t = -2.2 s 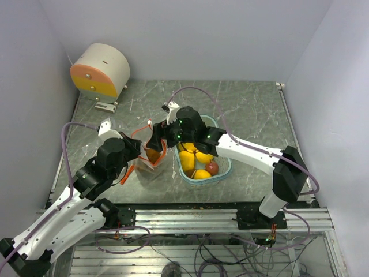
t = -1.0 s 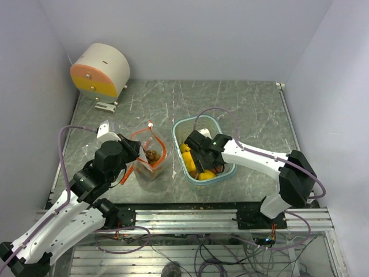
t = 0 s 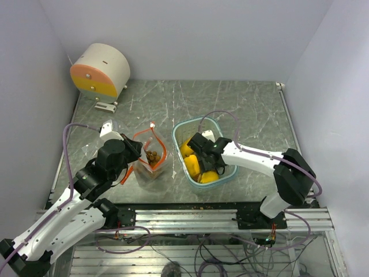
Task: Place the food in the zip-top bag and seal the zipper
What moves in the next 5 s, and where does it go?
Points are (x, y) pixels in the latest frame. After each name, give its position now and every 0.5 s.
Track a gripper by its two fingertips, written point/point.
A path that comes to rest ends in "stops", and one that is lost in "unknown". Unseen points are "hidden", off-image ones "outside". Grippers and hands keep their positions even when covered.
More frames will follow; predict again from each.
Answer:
yellow lemon: (209, 177) (210, 176) (211, 175) (212, 174) stops
robot's right gripper: (207, 168)/(219, 165) (194, 149)/(206, 145) (161, 143)/(169, 136) (145, 159)/(157, 148) (166, 149)/(184, 137) (201, 165)/(213, 160) (198, 183)/(206, 178) (199, 185)/(203, 183) (201, 169)/(202, 168) (193, 179)/(204, 172) (188, 182)/(200, 175)

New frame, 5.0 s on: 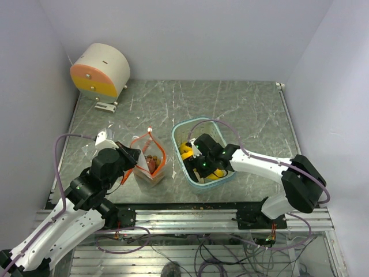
light blue plastic basket: (203, 153) (203, 153) (203, 153) (203, 156) (204, 160) (204, 160) (205, 161) (207, 166) (204, 152) (214, 147) (217, 146)
dark red round fruit: (151, 166) (152, 166) (150, 166) (151, 166) (152, 166) (150, 166) (148, 166) (149, 166) (148, 167) (144, 168) (143, 168)
cream and brown round food piece: (198, 177) (198, 177) (197, 178) (199, 181) (199, 186) (198, 187) (199, 187) (204, 195) (193, 181) hidden hidden
yellow bell pepper: (189, 160) (189, 161) (189, 162) (189, 164) (190, 168) (190, 168) (189, 169) (192, 174) (191, 157) (202, 154) (206, 153)
yellow mango: (191, 147) (192, 147) (193, 146) (192, 149) (191, 153) (191, 153) (192, 154) (193, 159) (196, 145) (215, 143) (221, 142)
yellow lemon: (214, 174) (214, 174) (213, 175) (215, 178) (215, 182) (214, 183) (215, 184) (218, 189) (210, 175) (216, 170) (218, 168)
robot's left gripper: (139, 150)/(139, 150) (139, 151)/(139, 151) (139, 151)/(139, 151) (139, 151)/(139, 151) (139, 151)/(139, 151) (139, 151)/(139, 151) (136, 152)/(136, 152) (137, 152)/(137, 152) (135, 152)/(135, 152) (130, 153)/(130, 153) (130, 153)/(130, 153)
robot's right gripper: (188, 182)/(200, 175) (197, 173)/(198, 173) (196, 171)/(204, 167) (188, 186)/(202, 177) (197, 181)/(198, 181) (192, 174)/(200, 169) (190, 193)/(200, 184) (199, 193)/(200, 193) (200, 152)/(200, 152) (213, 140)/(216, 140) (198, 150)/(211, 147)

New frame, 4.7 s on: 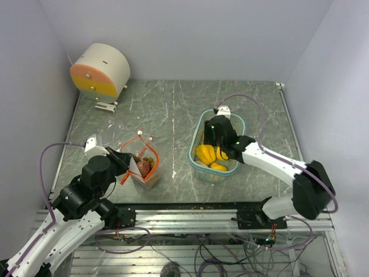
clear zip-top bag with orange zipper: (143, 163) (143, 163) (144, 163) (144, 163) (144, 163) (145, 163) (144, 163) (144, 163) (150, 156) (155, 150) (161, 144)
bunch of small brown fruits: (146, 164) (147, 164) (147, 164) (148, 164) (148, 164) (147, 165) (146, 168) (145, 171) (151, 163) (157, 154) (163, 146)
dark red round fruit: (143, 168) (143, 168) (144, 168) (144, 168) (144, 168) (145, 168) (144, 169) (145, 170) (152, 163) (159, 155) (166, 147)
cream and brown round food piece: hidden hidden hidden (202, 158) (184, 154) (159, 150) (141, 157) (145, 164) (150, 158) (154, 152) (159, 146)
robot's left gripper: (130, 154)/(130, 154) (130, 153)/(130, 153) (130, 153)/(130, 153) (131, 154)/(131, 154) (131, 154)/(131, 154) (132, 153)/(132, 153) (134, 152)/(134, 152) (134, 153)/(134, 153) (134, 153)/(134, 153) (135, 152)/(135, 152) (131, 151)/(141, 148)
robot's right gripper: (206, 136)/(216, 135) (199, 160)/(213, 156) (197, 171)/(211, 167) (203, 168)/(206, 166) (204, 148)/(208, 146) (156, 157)/(160, 153) (139, 159)/(144, 156) (138, 159)/(153, 149) (136, 134)/(153, 128) (141, 132)/(145, 131) (146, 132)/(148, 131)

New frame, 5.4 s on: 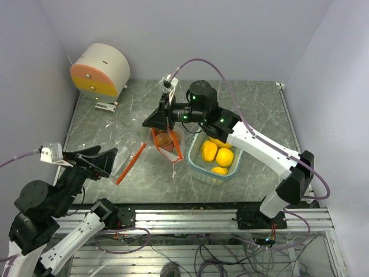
clear zip-top bag with orange zipper: (166, 138) (162, 148) (159, 158) (158, 163) (159, 171) (156, 176) (153, 179) (152, 177) (151, 174) (149, 175) (145, 176)
bunch of small brown fruits: (168, 138) (156, 148) (146, 157) (146, 164) (148, 173) (147, 180) (145, 186) (143, 183) (141, 180) (139, 182) (136, 184)
dark red round fruit: (172, 140) (165, 150) (160, 160) (161, 166) (165, 175) (166, 184) (167, 192) (165, 189) (163, 185) (161, 186) (158, 188)
cream and brown round food piece: (164, 140) (159, 148) (156, 155) (157, 162) (161, 170) (160, 175) (159, 180) (158, 180) (157, 178) (155, 179) (152, 180)
robot's left gripper: (100, 145)/(116, 147) (127, 139)/(142, 152) (141, 141)/(153, 159) (156, 147)/(162, 161) (166, 157)/(166, 157) (159, 160)/(159, 160) (158, 161)/(158, 161) (158, 161)/(158, 161) (158, 161)/(158, 161) (155, 160)/(155, 160) (150, 158)/(150, 158)
robot's right gripper: (143, 124)/(143, 123) (147, 141)/(147, 140) (150, 146)/(150, 144) (151, 150)/(151, 149) (152, 152)/(151, 150) (162, 154)/(161, 137) (155, 157)/(152, 139) (151, 153)/(148, 145) (150, 153)/(149, 150) (150, 152)/(150, 151) (152, 155)/(151, 154)

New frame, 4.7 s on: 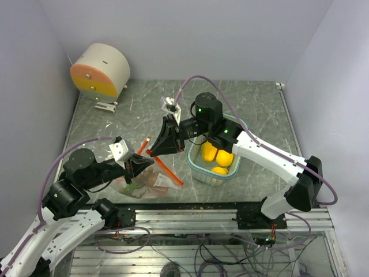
clear zip-top bag with orange zipper: (146, 176) (144, 177) (137, 174) (133, 172) (131, 172) (124, 163) (123, 151) (150, 129) (155, 121) (153, 121) (153, 119)
bunch of small brown fruits: (137, 184) (136, 185) (125, 183) (121, 182) (120, 184) (115, 172) (115, 157) (146, 139) (154, 130) (152, 129) (155, 128)
dark red round fruit: (159, 187) (158, 188) (149, 185) (144, 182) (142, 182) (135, 169) (133, 152) (158, 133) (165, 121) stops
cream and brown round food piece: (153, 179) (151, 180) (141, 176) (136, 175) (134, 174) (126, 163) (124, 147) (152, 129) (160, 120) stops
robot's left gripper: (154, 160)/(154, 160) (147, 158)/(147, 158) (129, 154)/(129, 154) (118, 151)/(118, 151) (114, 149)/(114, 149) (109, 146)/(109, 146) (109, 132)/(109, 132) (148, 104)/(148, 104) (136, 93)/(155, 90) (100, 99)/(122, 95) (66, 126)/(90, 120)
robot's right gripper: (150, 154)/(150, 152) (153, 157)/(152, 155) (158, 159)/(157, 158) (160, 162)/(160, 160) (161, 160)/(161, 158) (164, 164)/(164, 161) (164, 154)/(174, 140) (174, 142)/(189, 132) (176, 144)/(192, 133) (150, 162)/(164, 150) (122, 166)/(136, 155)

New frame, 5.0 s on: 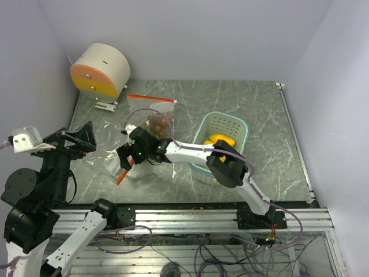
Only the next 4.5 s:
clear zip-top bag with orange zipper: (113, 149) (117, 154) (122, 159) (128, 167) (135, 174) (134, 174) (136, 174) (141, 175) (156, 169) (160, 166)
robot's left gripper: (66, 127)/(89, 121) (68, 129)/(92, 124) (70, 129)/(93, 125) (81, 130)/(101, 127) (98, 130)/(114, 129) (98, 131)/(114, 129) (99, 132)/(115, 131) (102, 133)/(116, 133) (137, 141)/(145, 141) (151, 146)/(158, 144)
robot's right gripper: (122, 166)/(136, 155) (120, 157)/(136, 146) (137, 152)/(138, 152) (154, 147)/(154, 147) (154, 160)/(168, 152) (154, 169)/(167, 162) (154, 170)/(160, 167) (162, 165)/(163, 164) (170, 150)/(171, 150) (170, 151)/(171, 150)

